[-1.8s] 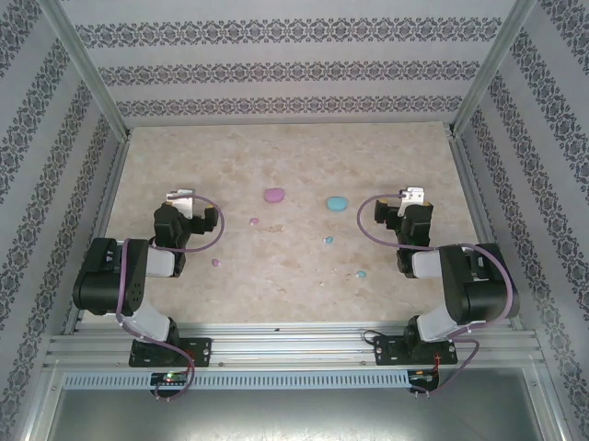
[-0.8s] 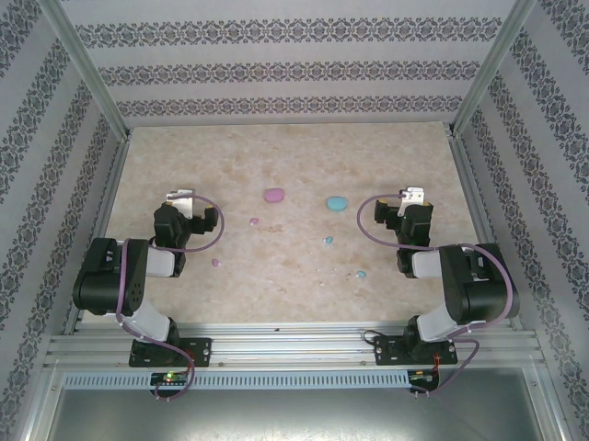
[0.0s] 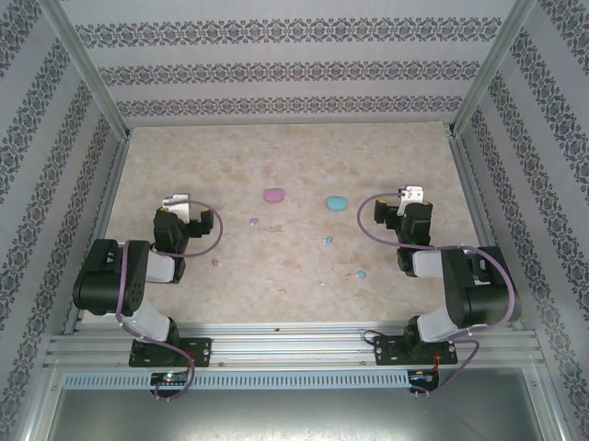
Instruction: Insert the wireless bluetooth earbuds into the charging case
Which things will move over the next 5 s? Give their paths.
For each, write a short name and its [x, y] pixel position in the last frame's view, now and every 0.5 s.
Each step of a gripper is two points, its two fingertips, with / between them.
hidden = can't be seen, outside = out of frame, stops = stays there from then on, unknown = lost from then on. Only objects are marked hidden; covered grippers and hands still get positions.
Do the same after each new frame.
blue charging case: [337, 203] [337, 203] [337, 203] [337, 203] [334, 204] hidden hidden [330, 203] [330, 203] [327, 209] [324, 213]
robot's left gripper: [173, 206]/[205, 207] [166, 194]/[199, 195] [207, 185]/[235, 191] [277, 222]/[293, 227] [293, 232]/[305, 235] [291, 232]/[303, 235] [303, 203]/[322, 214] [314, 196]/[331, 212] [317, 202]/[330, 215] [319, 209]/[325, 216] [314, 216]/[319, 223]
robot's right gripper: [384, 200]/[416, 202] [350, 182]/[381, 184] [346, 185]/[365, 189] [348, 196]/[356, 198] [347, 203]/[354, 205] [331, 215]/[338, 216] [349, 199]/[357, 203] [358, 214]/[368, 221] [354, 210]/[365, 218] [352, 209]/[364, 218] [336, 209]/[349, 218]

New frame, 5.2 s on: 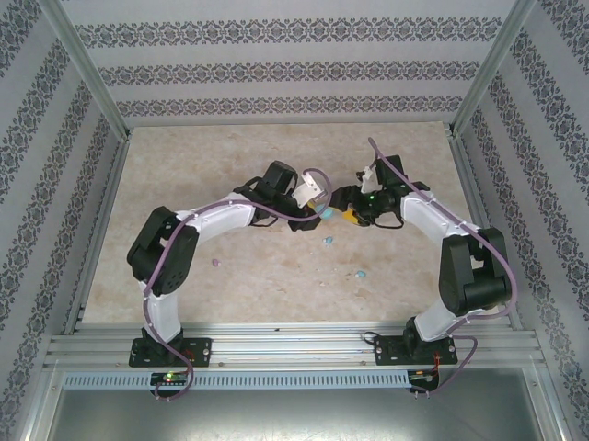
blue charging case: [323, 212] [321, 213] [317, 209] [303, 192] [290, 189] [289, 183] stops
robot's left gripper: [315, 213]/[319, 220] [315, 213]/[319, 220] [308, 205]/[317, 220] [278, 193]/[296, 216] [270, 181]/[279, 194] [280, 179]/[287, 196] [285, 175]/[290, 190] [287, 179]/[291, 190] stops
robot's right gripper: [329, 206]/[342, 216] [317, 209]/[329, 217] [317, 207]/[322, 211] [302, 191]/[306, 196] [292, 188]/[295, 194] [292, 181]/[295, 187] [290, 181]/[292, 187] [290, 181]/[292, 187] [290, 181]/[292, 187] [289, 179]/[293, 189] [310, 166]/[316, 175]

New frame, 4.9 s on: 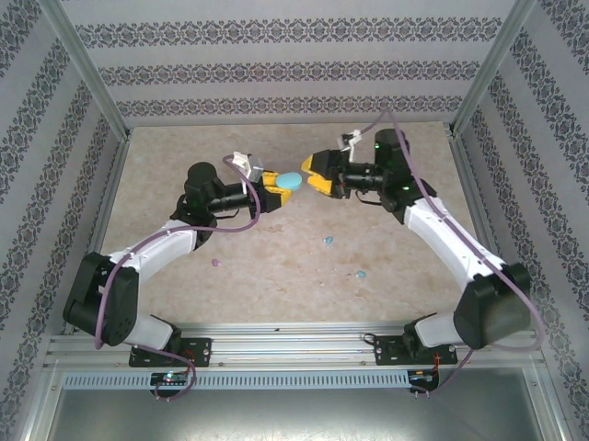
blue charging case: [289, 180] [287, 190] [286, 192] [286, 195] [287, 196] [287, 196] [286, 194] [286, 190] [286, 188] [284, 188] [281, 189]
robot's left gripper: [287, 182]/[290, 191] [286, 192]/[288, 200] [285, 198]/[286, 206] [284, 195]/[285, 203] [286, 198]/[287, 206] [287, 197]/[287, 206] [286, 199]/[287, 207] [286, 196]/[286, 204] [286, 196]/[286, 204] [284, 197]/[285, 206] [283, 196]/[285, 209]
robot's right gripper: [302, 168]/[308, 180] [297, 194]/[307, 181] [290, 204]/[298, 188] [289, 195]/[294, 187] [300, 173]/[308, 168] [288, 204]/[293, 190] [289, 201]/[292, 194] [291, 180]/[296, 175] [286, 182]/[291, 178] [283, 184]/[284, 183] [281, 185]/[282, 184]

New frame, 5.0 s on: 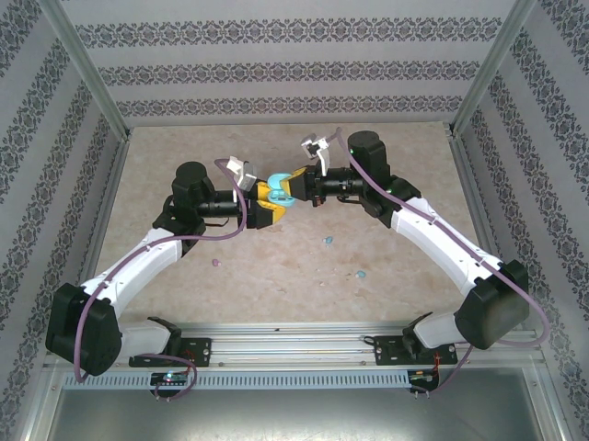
blue charging case: [281, 189] [281, 191] [282, 192] [282, 191] [281, 190] [277, 195] [276, 197] [275, 199] stops
robot's left gripper: [283, 196]/[285, 209] [283, 196]/[285, 212] [284, 198]/[285, 209] [284, 200]/[285, 209] [281, 196]/[284, 205] [276, 202]/[280, 210] [275, 205]/[279, 213] stops
robot's right gripper: [281, 185]/[282, 184] [281, 186]/[282, 185] [282, 187]/[283, 186] [281, 190]/[285, 183] [279, 196]/[290, 188] [320, 191]/[333, 192] [332, 232]/[341, 239] [328, 241]/[335, 246] [326, 241]/[331, 244] [323, 236]/[328, 239] [322, 237]/[329, 240]

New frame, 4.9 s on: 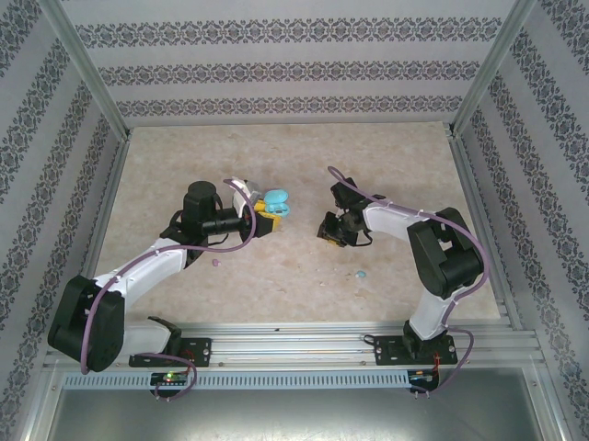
blue earbud: hidden hidden [328, 240] [327, 239] hidden [301, 205] hidden hidden hidden hidden hidden
robot's right gripper: [322, 237]/[329, 240] [322, 236]/[329, 239] [325, 237]/[332, 240] [326, 236]/[329, 238] [329, 217]/[331, 218] [314, 210]/[315, 210] [292, 202]/[293, 202] [284, 205]/[286, 205] [280, 204]/[282, 204] [280, 208]/[283, 208] [276, 208]/[284, 207]

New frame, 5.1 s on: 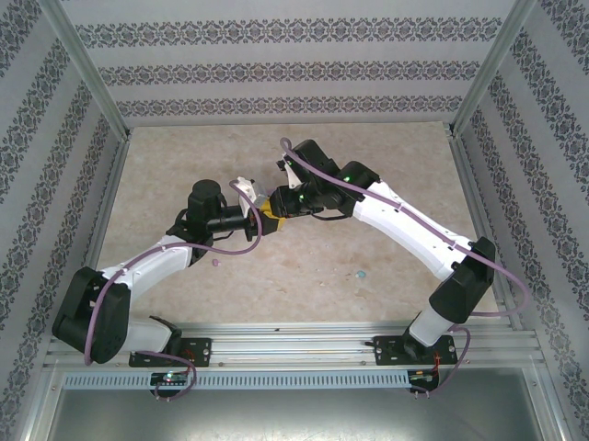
blue earbud: [360, 274] [360, 274] [360, 274] [360, 274] [360, 274] hidden [341, 257] [338, 253] [337, 253] [331, 255] hidden
robot's right gripper: [275, 208]/[284, 207] [275, 208]/[285, 207] [312, 209]/[323, 210] [365, 263]/[375, 269] [365, 278]/[372, 282] [358, 275]/[365, 279] [338, 254]/[344, 257] [333, 237]/[341, 240] [338, 246]/[347, 248] [325, 256]/[335, 259] [318, 261]/[328, 264]

